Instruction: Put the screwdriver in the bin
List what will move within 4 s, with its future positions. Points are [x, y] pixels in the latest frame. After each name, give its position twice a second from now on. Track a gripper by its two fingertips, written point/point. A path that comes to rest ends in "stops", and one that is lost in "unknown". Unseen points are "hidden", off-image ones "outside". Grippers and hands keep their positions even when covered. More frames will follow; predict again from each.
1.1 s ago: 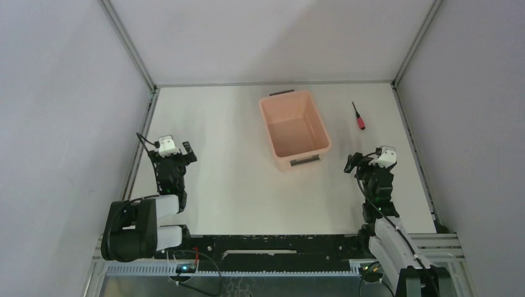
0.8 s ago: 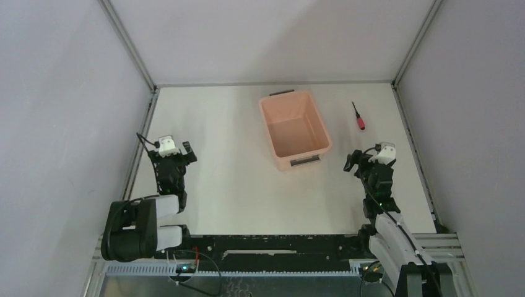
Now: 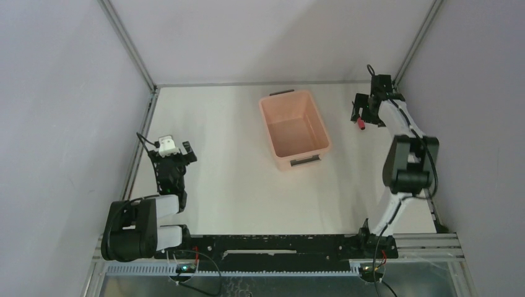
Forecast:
red-handled screwdriver: [358, 117] [359, 117] [364, 113] [339, 117] [300, 130] hidden [290, 146] stops
right gripper: [353, 120]/[367, 122] [356, 120]/[363, 120] [362, 118]/[368, 118] [336, 121]/[342, 120] [297, 133]/[304, 133] [288, 151]/[295, 151] [280, 142]/[295, 140] [317, 125]/[333, 127] [362, 120]/[377, 124]

